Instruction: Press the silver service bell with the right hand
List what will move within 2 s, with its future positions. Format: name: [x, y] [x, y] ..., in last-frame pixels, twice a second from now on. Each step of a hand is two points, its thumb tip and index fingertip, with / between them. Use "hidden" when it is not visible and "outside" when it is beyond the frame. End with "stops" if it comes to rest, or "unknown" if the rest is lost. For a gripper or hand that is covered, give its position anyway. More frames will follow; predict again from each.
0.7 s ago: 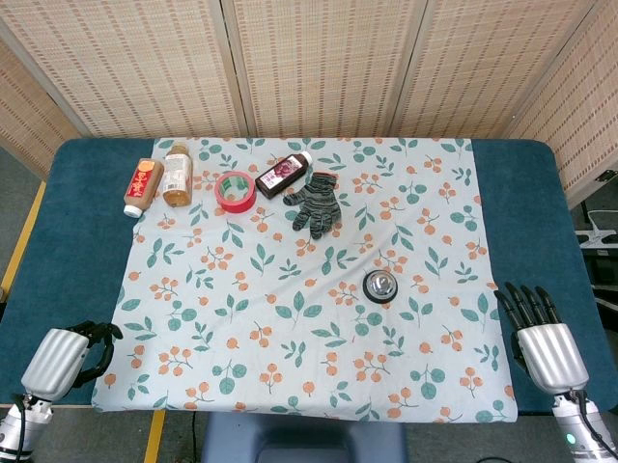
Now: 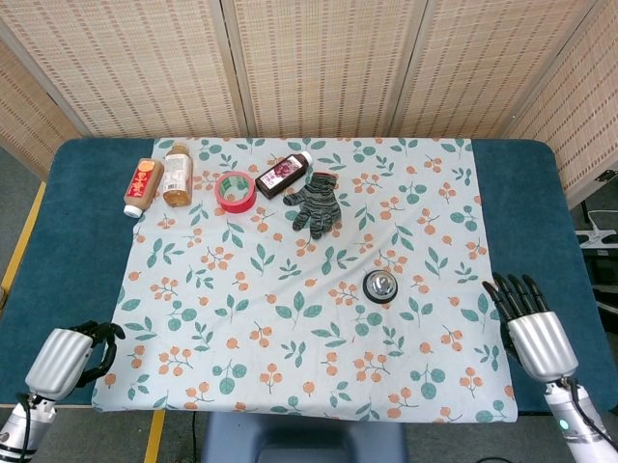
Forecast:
right robot hand: [504, 323]/[485, 283] [438, 300]/[413, 269] [410, 297]/[387, 271] [404, 294]/[380, 268] [388, 294]/[363, 267]

